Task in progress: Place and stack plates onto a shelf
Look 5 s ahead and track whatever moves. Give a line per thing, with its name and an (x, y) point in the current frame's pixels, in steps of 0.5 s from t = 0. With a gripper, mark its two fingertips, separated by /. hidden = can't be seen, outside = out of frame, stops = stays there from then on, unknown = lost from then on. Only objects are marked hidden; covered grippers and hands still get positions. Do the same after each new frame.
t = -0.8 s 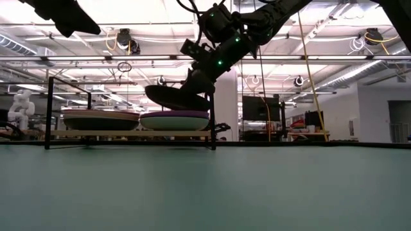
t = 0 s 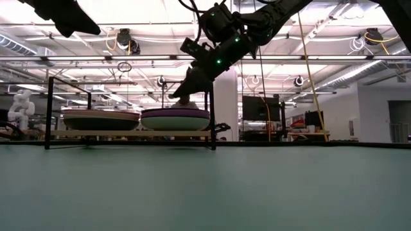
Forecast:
robot's left gripper: (100, 33)/(99, 31) (105, 35)/(104, 33) (105, 26)/(105, 26) (94, 32)/(94, 32) (81, 28)/(81, 28) (93, 37)/(93, 37) (86, 41)/(86, 41) (90, 45)/(90, 45) (94, 49)/(94, 49) (96, 51)/(96, 51) (99, 55)/(99, 55)
robot's right gripper: (174, 96)/(174, 94) (168, 56)/(169, 56) outside (271, 16)/(271, 16) (297, 50)/(297, 50) (308, 56)/(308, 56) (313, 63)/(313, 63) (319, 62)/(319, 62) (324, 60)/(324, 60) (323, 61)/(323, 61) (321, 63)/(321, 63)

